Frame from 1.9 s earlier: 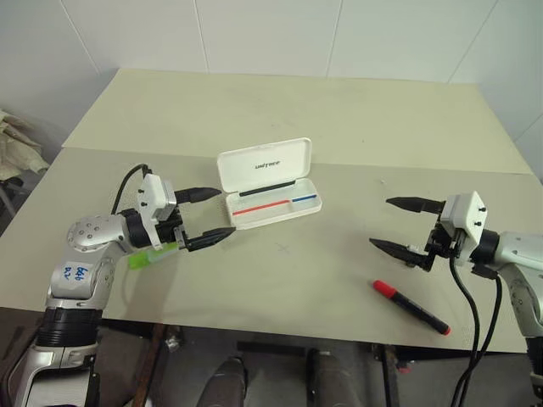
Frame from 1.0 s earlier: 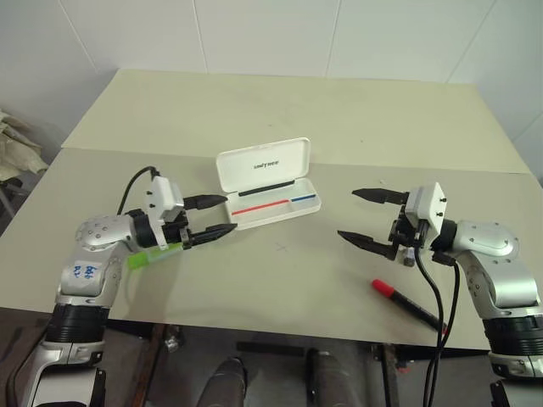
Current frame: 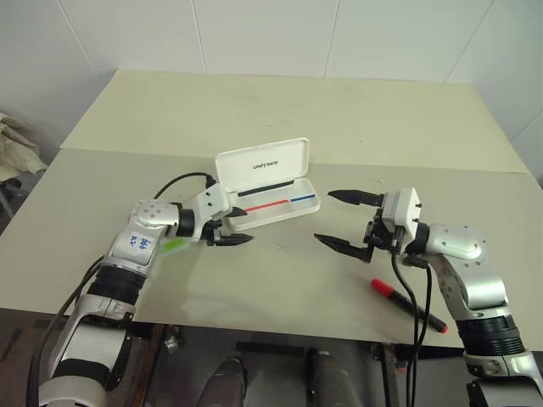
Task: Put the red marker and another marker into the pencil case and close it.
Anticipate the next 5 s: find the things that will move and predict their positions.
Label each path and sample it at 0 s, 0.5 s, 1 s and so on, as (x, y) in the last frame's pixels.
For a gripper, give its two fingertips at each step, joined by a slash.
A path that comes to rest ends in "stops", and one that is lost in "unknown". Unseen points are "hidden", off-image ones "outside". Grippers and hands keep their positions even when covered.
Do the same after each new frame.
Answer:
white pencil case: (267, 184) (269, 187) (271, 190) (276, 200) (280, 210) (284, 220) (287, 226) (287, 226) (286, 226) (284, 225) (281, 225)
red and black marker: (410, 306) (410, 306) (410, 306) (409, 306) (408, 304) (406, 303) (405, 302) (405, 302) (404, 301) (402, 299) (400, 296)
small gray eraser: (408, 255) (408, 255) (408, 255) (408, 255) (405, 253) (402, 252) (400, 251) (400, 251) (400, 251) (398, 249) (394, 248)
left gripper: (248, 213)/(254, 237) (250, 218)/(254, 236) (252, 223)/(255, 235) (253, 234)/(255, 244) (257, 243)/(256, 264) (260, 252)/(257, 285) (263, 255)/(258, 295) (257, 231)/(252, 274) (226, 222)/(219, 266) (221, 212)/(217, 256) (218, 208)/(215, 252)
right gripper: (327, 193)/(314, 234) (332, 191)/(318, 231) (337, 189)/(323, 229) (342, 188)/(327, 229) (345, 191)/(331, 231) (349, 194)/(334, 233) (352, 199)/(337, 237) (364, 216)/(349, 253) (394, 251)/(380, 285) (397, 284)/(385, 313) (394, 287)/(389, 297)

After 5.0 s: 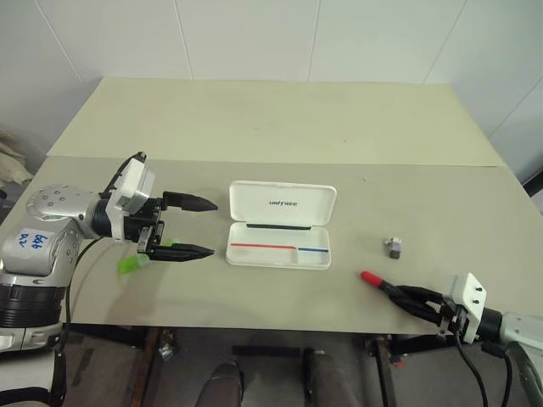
red and black marker: (400, 296) (351, 248) (277, 230) (278, 229) (277, 229) (274, 230) (274, 230) (277, 230) stops
green highlighter: (149, 257) (144, 257) (143, 259) (139, 260) (138, 260) (138, 260) (139, 260) (143, 258) (147, 254) (184, 248) (229, 243)
left gripper: (218, 208)/(215, 252) (198, 206)/(199, 248) (191, 209)/(196, 251) (192, 209)/(199, 250) (173, 216)/(184, 254) (148, 224)/(163, 260) (132, 241)/(147, 272) (139, 245)/(150, 270) (144, 247)/(153, 262) (180, 242)/(187, 255) (225, 236)/(230, 252)
right gripper: (394, 287)/(389, 297) (343, 239)/(341, 249) (272, 223)/(272, 235) (273, 222)/(272, 233) (289, 220)/(289, 243) (308, 216)/(310, 254) (322, 211)/(324, 258) (320, 211)/(319, 259) (320, 212)/(319, 261) (323, 215)/(319, 262) (327, 219)/(320, 266)

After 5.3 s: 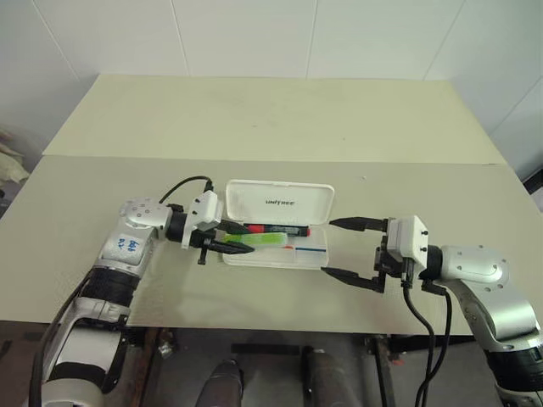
green highlighter: (255, 241) (259, 249) (259, 253) (259, 254) (259, 254) (259, 253) (258, 252) (255, 253) stops
small gray eraser: hidden (390, 247) (390, 247) (390, 247) (390, 247) (391, 247) (386, 240) (360, 223) (328, 236) (307, 252) (302, 256)
left gripper: (252, 232)/(255, 249) (259, 242)/(257, 258) (261, 238)/(258, 263) (265, 225)/(260, 261) (261, 203)/(258, 245) (255, 187)/(255, 231) (251, 187)/(251, 232) (238, 195)/(239, 238) (224, 199)/(228, 242) (217, 201)/(222, 242) (216, 200)/(221, 241)
right gripper: (329, 222)/(321, 268) (334, 220)/(321, 265) (334, 217)/(320, 261) (347, 218)/(326, 253) (386, 224)/(353, 243) (410, 234)/(376, 238) (393, 233)/(373, 234) (359, 214)/(350, 223) (322, 228)/(317, 240) (299, 241)/(298, 261) (303, 222)/(303, 257)

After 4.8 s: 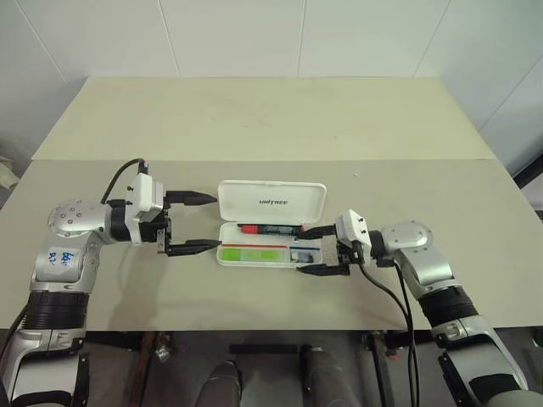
white pencil case: (271, 224) (271, 224) (276, 224) (276, 224) (278, 225) (277, 230) (276, 235) (277, 243) stops
left gripper: (217, 200)/(222, 242) (214, 199)/(219, 240) (192, 202)/(199, 228) (201, 179)/(204, 191) (215, 166)/(217, 169) (226, 179)/(227, 183) (238, 193)/(238, 197) (249, 231)/(249, 234) (260, 241)/(260, 244) (260, 211)/(260, 215) (212, 199)/(220, 228)
right gripper: (294, 238)/(296, 269) (316, 198)/(312, 240) (335, 192)/(330, 237) (333, 198)/(328, 242) (330, 202)/(325, 246) (328, 204)/(322, 247) (325, 205)/(318, 248) (339, 216)/(333, 257) (347, 220)/(339, 260) (342, 218)/(331, 258) (351, 206)/(342, 244)

